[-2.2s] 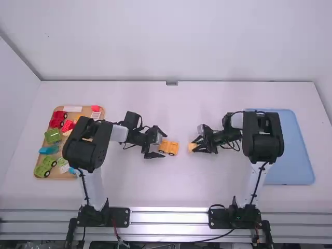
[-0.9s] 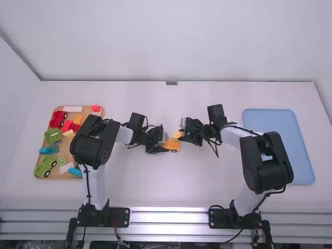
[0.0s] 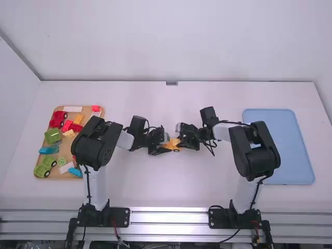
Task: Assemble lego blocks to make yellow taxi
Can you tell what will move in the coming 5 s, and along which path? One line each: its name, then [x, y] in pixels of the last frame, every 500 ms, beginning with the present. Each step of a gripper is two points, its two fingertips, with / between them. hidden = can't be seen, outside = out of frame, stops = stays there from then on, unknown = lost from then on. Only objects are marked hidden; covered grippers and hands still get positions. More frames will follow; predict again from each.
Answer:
robot's left gripper: [170, 139]/[171, 150] [170, 140]/[171, 151] [170, 140]/[171, 151] [170, 140]/[171, 151] [169, 139]/[170, 150] [169, 139]/[170, 150] [168, 136]/[170, 154] [131, 119]/[142, 134] [83, 130]/[104, 123] [53, 134]/[71, 119] [63, 141]/[73, 124]
robot's right gripper: [177, 145]/[177, 139] [176, 145]/[176, 140] [177, 146]/[177, 135] [179, 139]/[179, 138] [176, 141]/[176, 141] [177, 141]/[177, 141] [179, 137]/[182, 118] [174, 130]/[178, 110] [164, 125]/[171, 107] [165, 119]/[171, 100] [166, 118]/[173, 99]

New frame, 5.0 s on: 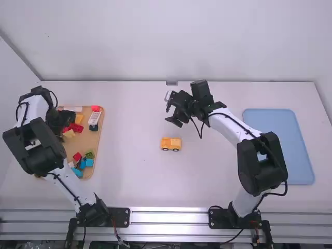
pale yellow sloped brick: [68, 134] [68, 134] [67, 136] [65, 137] [66, 137] [66, 137] [66, 137] [66, 139] [66, 141] [67, 143] hidden
robot's left gripper: [63, 141]/[73, 124] [65, 148]/[73, 131] [63, 148]/[68, 131] [65, 146]/[66, 129] [65, 145]/[66, 128] [65, 146]/[66, 129] [66, 148]/[67, 131] [66, 152]/[68, 135] [69, 152]/[71, 135] [71, 151]/[66, 137] [78, 152]/[68, 141]
robot's right gripper: [166, 118]/[173, 99] [166, 120]/[173, 100] [169, 118]/[177, 99] [169, 117]/[177, 99] [169, 116]/[176, 96] [177, 115]/[169, 97] [173, 93]/[162, 81] [164, 96]/[155, 82] [172, 107]/[187, 95] [176, 103]/[193, 94] [171, 106]/[187, 95]

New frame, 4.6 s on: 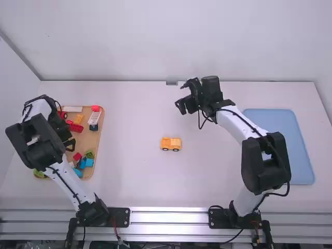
pale yellow sloped brick: [67, 143] hidden [71, 149] [69, 149] [68, 149] [68, 149] [69, 150] [70, 152] [69, 153] hidden hidden
small blue brick: [89, 162] [89, 163] [88, 170] stops
robot's left gripper: [72, 151]/[66, 138] [78, 153]/[67, 142] [79, 152]/[65, 143] [60, 150]/[62, 133] [58, 150]/[72, 138] [57, 148]/[74, 133] [62, 154]/[77, 141] [67, 153]/[78, 142] [70, 153]/[79, 144] [70, 155]/[78, 147] [70, 156]/[75, 149]
robot's right gripper: [176, 103]/[192, 94] [170, 107]/[185, 95] [165, 110]/[179, 96] stops

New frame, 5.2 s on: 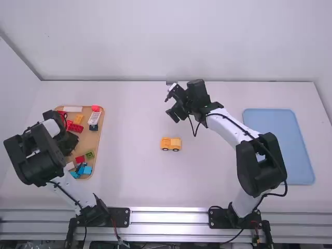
pale yellow sloped brick: hidden hidden hidden hidden hidden [147, 110] hidden hidden [170, 108] stops
robot's left gripper: [68, 155]/[73, 148] [70, 153]/[74, 146] [72, 153]/[77, 147] [73, 150]/[75, 147] [72, 133]/[75, 130] [130, 106]/[133, 108] [165, 110]/[167, 114] [169, 111]/[172, 114] [170, 108]/[173, 111] [167, 101]/[176, 109] [158, 100]/[172, 113]
robot's right gripper: [167, 111]/[180, 96] [167, 112]/[180, 96] [167, 112]/[180, 96] [167, 112]/[180, 96] [164, 105]/[179, 91] [171, 105]/[181, 97] [173, 114]/[180, 109] [167, 113]/[173, 107] [167, 109]/[171, 105] [167, 105]/[170, 102] [172, 107]/[175, 103]

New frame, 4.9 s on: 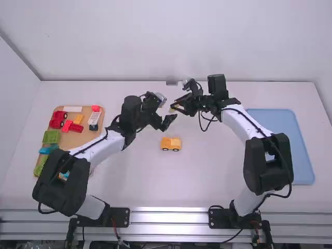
pale yellow sloped brick: [173, 108] [167, 110] [163, 112] [162, 112] [162, 109] [162, 96] [162, 96] [169, 98] [176, 108] [165, 123] [154, 138]
robot's left gripper: [161, 102]/[176, 115] [161, 105]/[164, 123] [162, 108]/[164, 126] [164, 111]/[165, 121] [164, 109]/[165, 115] [164, 96]/[165, 102] [164, 95]/[165, 102] [160, 90]/[167, 108] [137, 98]/[153, 105] [85, 101]/[110, 98] [63, 131]/[86, 119]
robot's right gripper: [171, 105]/[174, 102] [164, 111]/[165, 106] [161, 113]/[161, 107] [161, 114]/[161, 108] [158, 116]/[159, 95] [164, 101]/[164, 85] [161, 98]/[160, 92] [165, 92]/[166, 87] [172, 108]/[176, 105] [152, 120]/[154, 115] [146, 145]/[147, 140]

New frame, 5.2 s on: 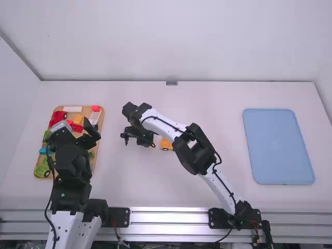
robot's left gripper: [62, 132]/[86, 119] [65, 131]/[88, 119] [85, 125]/[108, 119] [118, 115]/[136, 125] [144, 126]/[153, 143] [147, 132]/[153, 146] [148, 139]/[153, 151] [148, 141]/[152, 148] [144, 143]/[148, 144] [147, 148]/[149, 143] [151, 152]/[150, 133]
robot's right gripper: [147, 144]/[147, 140] [146, 150]/[148, 132] [145, 124]/[152, 107] [170, 97]/[185, 82] [193, 109]/[212, 100] stops

